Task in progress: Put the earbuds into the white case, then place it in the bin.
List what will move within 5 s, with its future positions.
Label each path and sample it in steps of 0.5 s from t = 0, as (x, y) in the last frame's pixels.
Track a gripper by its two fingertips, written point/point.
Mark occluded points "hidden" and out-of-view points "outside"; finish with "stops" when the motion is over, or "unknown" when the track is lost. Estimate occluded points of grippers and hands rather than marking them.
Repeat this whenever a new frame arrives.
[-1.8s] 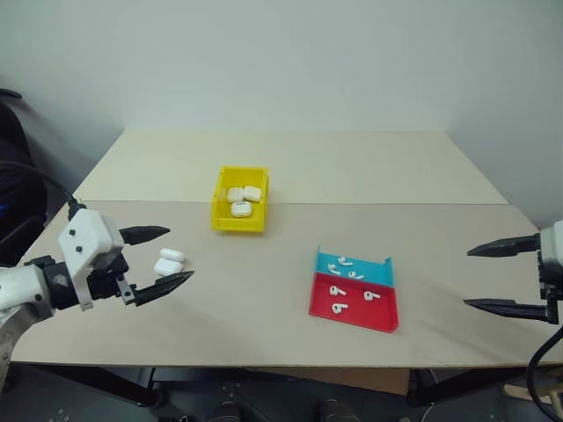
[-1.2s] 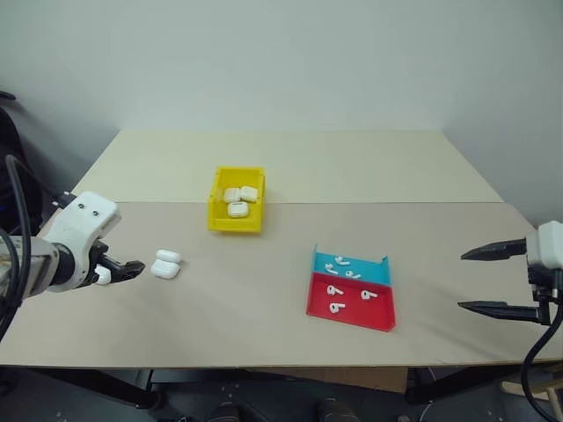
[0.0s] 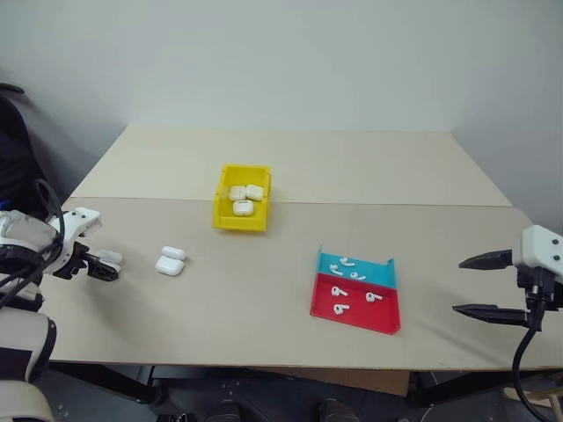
white earbud case: (106, 266) (106, 266) (112, 244) (123, 208) (212, 230) (280, 260) (271, 272) (262, 283) (260, 287) stops
left gripper: (102, 261)/(118, 276) (108, 259)/(127, 275) (113, 238)/(135, 254) (120, 205)/(143, 220) (207, 222)/(230, 245) (275, 246)/(297, 280) (270, 257)/(287, 291) (264, 267)/(278, 302) (263, 271)/(275, 306) stops
right gripper: (458, 266)/(452, 307) (460, 267)/(453, 308) (461, 265)/(452, 305) (461, 260)/(451, 300) (415, 266)/(414, 310) (367, 273)/(376, 317) (355, 281)/(362, 314) (343, 289)/(349, 312) (338, 295)/(342, 311) (337, 302)/(339, 312) (337, 304)/(339, 311)

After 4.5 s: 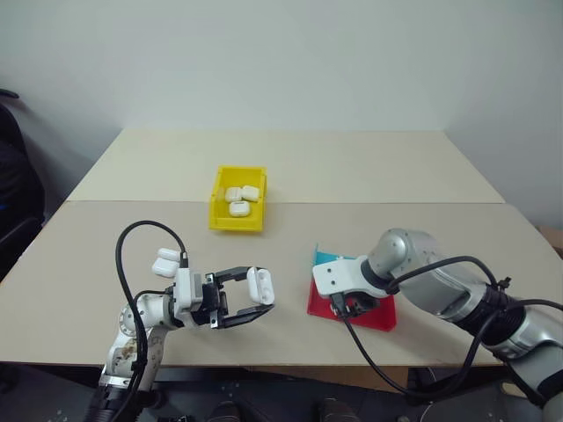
white earbud case: (260, 286) (259, 288) (260, 289) (262, 288) (269, 276) (296, 256) (321, 242) (327, 237) (325, 237) (304, 254) (272, 279)
white earbud: (340, 308) hidden hidden hidden (341, 249) (350, 208) (344, 206) (333, 211) (330, 217) (309, 241) (275, 270)
left gripper: (264, 271)/(275, 304) (262, 273)/(273, 307) (264, 274)/(274, 308) (266, 273)/(275, 307) (269, 260)/(283, 297) (295, 239)/(313, 280) (319, 224)/(339, 271) (325, 220)/(346, 268) (323, 220)/(343, 268) (302, 237)/(319, 281) (272, 263)/(284, 302)
right gripper: (337, 302)/(340, 312) (337, 304)/(339, 311) (337, 305)/(339, 311) (338, 305)/(339, 311) (340, 247)/(340, 258) (346, 200)/(344, 215) (339, 195)/(338, 215) (328, 201)/(327, 221) (326, 207)/(326, 226) (344, 197)/(342, 222) (363, 202)/(361, 224)

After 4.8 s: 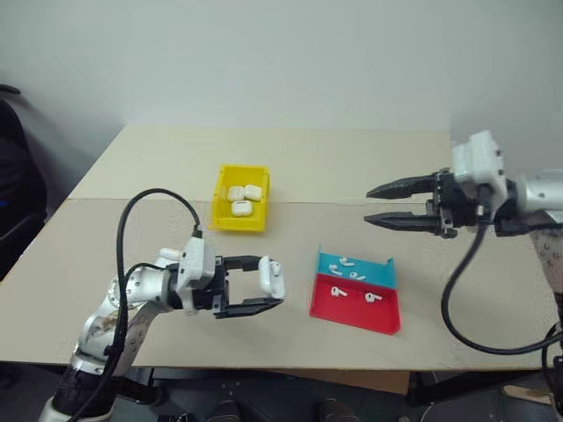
white earbud case: (272, 278) (272, 282) (272, 287) (273, 290) (273, 290) (279, 277) (295, 244) (312, 225) (322, 228) stops
white earbud: (275, 269) (275, 273) (275, 277) (275, 280) (275, 280) (282, 266) (299, 233) (317, 215) (326, 216) stops
white earbud: (345, 262) hidden hidden hidden hidden hidden hidden (366, 168) (334, 210) (331, 225) (333, 237)
left gripper: (272, 262)/(284, 301) (272, 266)/(284, 304) (273, 270)/(285, 308) (274, 273)/(285, 311) (274, 273)/(285, 311) (279, 260)/(293, 299) (293, 228)/(311, 269) (309, 209)/(329, 253) (319, 211)/(338, 256) stops
right gripper: (366, 195)/(363, 218) (357, 216)/(357, 235) (348, 237)/(350, 252) (340, 256)/(345, 266) (341, 257)/(344, 265) (349, 234)/(350, 243) (367, 176)/(364, 189) (361, 161)/(357, 177) (327, 204)/(325, 219) (325, 217)/(323, 233) (323, 226)/(321, 246)

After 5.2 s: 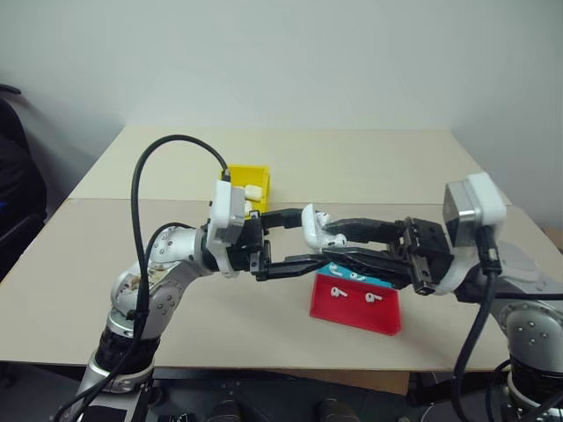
white earbud case: (318, 229) (316, 233) (317, 233) (317, 232) (318, 232) (319, 235) (319, 236) (318, 238) (300, 202) (274, 158) (254, 168)
left gripper: (316, 215)/(334, 258) (312, 218)/(332, 260) (313, 218)/(332, 260) (315, 217)/(333, 260) (316, 217)/(334, 259) (317, 221)/(335, 261) (317, 222)/(336, 261) (317, 225)/(330, 263) (293, 191)/(313, 221) (263, 151)/(291, 171) (242, 158)/(270, 176)
right gripper: (322, 228)/(320, 251) (333, 222)/(331, 247) (342, 223)/(339, 241) (341, 233)/(339, 243) (340, 243)/(339, 246) (317, 182)/(317, 186) (287, 224)/(287, 230) (325, 222)/(325, 226) (330, 215)/(330, 219) (334, 208)/(334, 212) (345, 216)/(345, 219)

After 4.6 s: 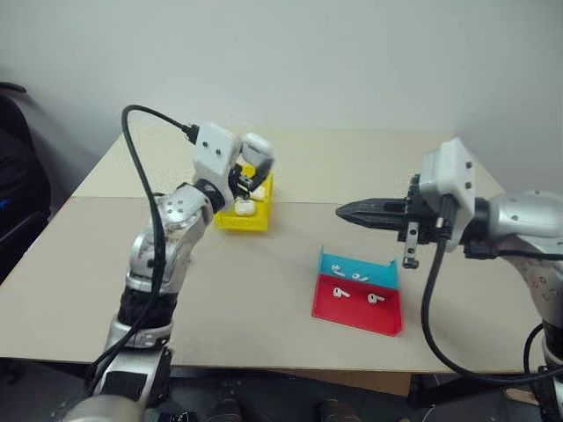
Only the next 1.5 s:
white earbud case: (256, 150) (254, 173) (252, 196) (251, 214)
left gripper: (245, 145)/(272, 160) (241, 162)/(269, 180) (238, 178)/(267, 200) (222, 204)/(247, 236)
right gripper: (336, 210)/(336, 214) (347, 217)/(347, 220) (357, 224)/(357, 227) (384, 244)/(384, 246)

